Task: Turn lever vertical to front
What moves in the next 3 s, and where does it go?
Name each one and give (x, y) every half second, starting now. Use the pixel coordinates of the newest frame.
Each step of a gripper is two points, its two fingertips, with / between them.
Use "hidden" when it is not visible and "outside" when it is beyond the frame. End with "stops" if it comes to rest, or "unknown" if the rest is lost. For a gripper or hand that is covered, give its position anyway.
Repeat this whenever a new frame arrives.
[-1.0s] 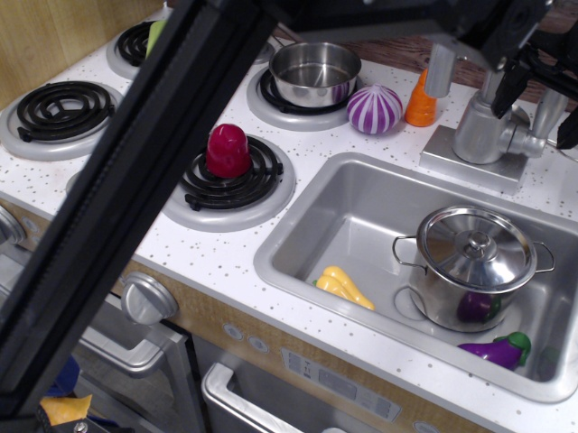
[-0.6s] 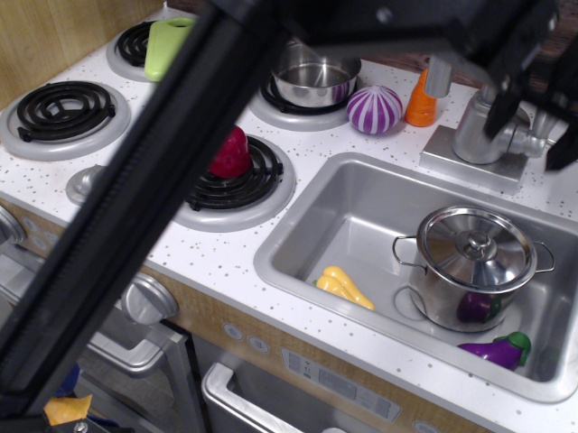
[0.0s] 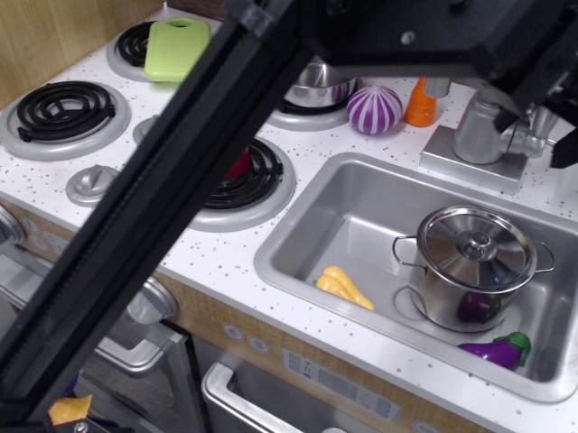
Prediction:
silver faucet lever: (545, 120) (545, 120) (545, 120) (543, 123) (539, 137) (536, 147) (533, 157)
black robot gripper: (498, 132)/(554, 168) (518, 107)/(569, 131) (528, 102)/(564, 118) (529, 117)/(564, 128) (523, 147)/(558, 152) (517, 164)/(552, 169) (510, 181)/(546, 186)

